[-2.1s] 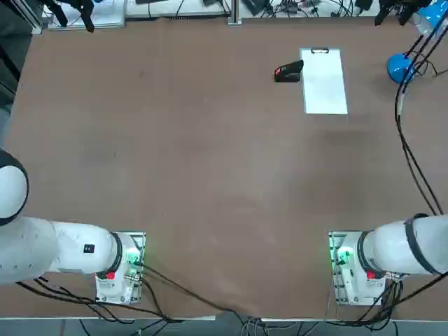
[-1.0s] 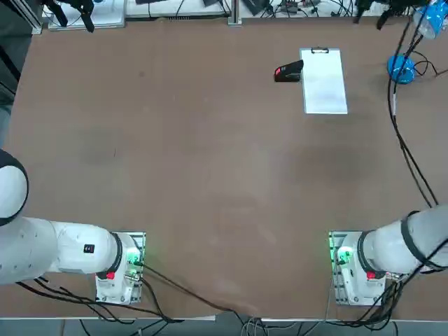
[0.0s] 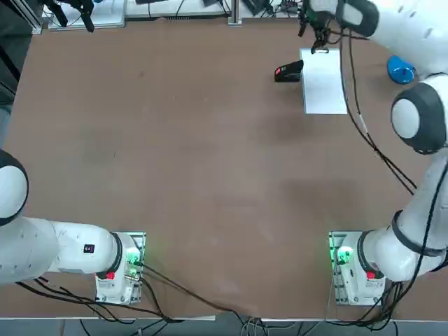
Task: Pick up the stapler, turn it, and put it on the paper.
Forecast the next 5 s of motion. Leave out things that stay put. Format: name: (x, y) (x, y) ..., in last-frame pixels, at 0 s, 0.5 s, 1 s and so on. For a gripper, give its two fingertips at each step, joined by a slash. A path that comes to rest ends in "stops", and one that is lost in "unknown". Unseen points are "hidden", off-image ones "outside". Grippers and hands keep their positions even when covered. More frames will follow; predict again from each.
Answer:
black stapler: (289, 71) (289, 71) (289, 71) (289, 71) (289, 71) (289, 71) (289, 71) (289, 71) (289, 71) (296, 54) (312, 57)
right gripper: (300, 36)/(313, 52) (295, 40)/(302, 59) (294, 46)/(298, 65) (293, 53)/(296, 71) (293, 57)/(296, 75) (293, 61)/(295, 76) (294, 65)/(295, 74) (294, 66)/(295, 73) (293, 65)/(295, 72) (298, 49)/(302, 54) (311, 51)/(317, 54)

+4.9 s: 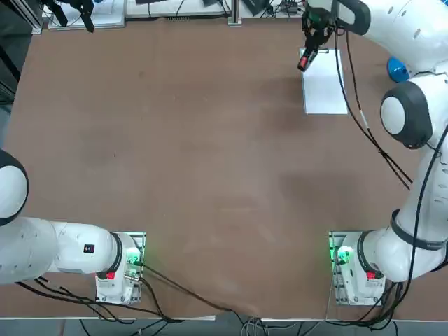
black stapler: (309, 55) (321, 64) (326, 66) (326, 69) (327, 72) stops
right gripper: (308, 48)/(314, 52) (318, 57)/(326, 59) (321, 62)/(330, 62) (322, 65)/(330, 65) (322, 68)/(331, 69) (322, 70)/(331, 71) (321, 71)/(331, 71) (321, 72)/(332, 72) (321, 66)/(337, 67) (332, 49)/(351, 49) (351, 24)/(374, 24)

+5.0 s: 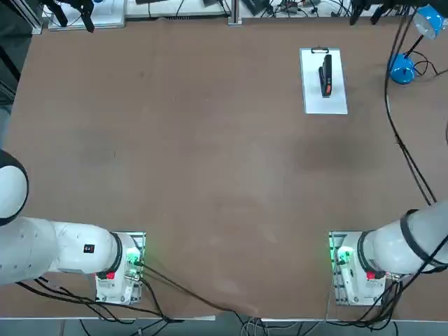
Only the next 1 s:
right gripper: (351, 24)/(374, 24) (374, 16)/(398, 17) (386, 22)/(412, 23)

